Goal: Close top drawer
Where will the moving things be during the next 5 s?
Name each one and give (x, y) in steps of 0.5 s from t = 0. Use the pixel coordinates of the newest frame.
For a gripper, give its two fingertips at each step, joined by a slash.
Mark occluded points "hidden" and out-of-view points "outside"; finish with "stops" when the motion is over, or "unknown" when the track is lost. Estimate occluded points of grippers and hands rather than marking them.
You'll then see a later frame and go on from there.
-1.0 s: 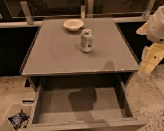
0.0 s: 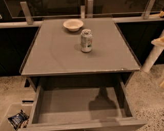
gray wooden top drawer: (82, 105) (82, 105) (82, 105) (82, 105) (82, 105) (82, 105) (82, 105) (82, 105) (82, 105) (82, 103) (82, 94)
robot gripper with yellow fingers: (152, 42)/(158, 86) (156, 68)/(161, 108) (147, 95)/(152, 130) (136, 111)/(139, 130) (137, 111)/(139, 130) (145, 124)/(144, 130) outside (129, 130)/(126, 130) (125, 129)/(122, 130) (128, 126)/(123, 130) (134, 116)/(128, 130)

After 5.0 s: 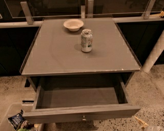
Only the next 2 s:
gray wooden top drawer: (82, 94) (82, 94) (82, 91) (81, 87) (81, 83)
robot gripper with yellow fingers: (134, 116)/(128, 130) (131, 114)/(125, 130) (127, 110)/(121, 130) (123, 104)/(117, 130) (119, 98)/(114, 130)

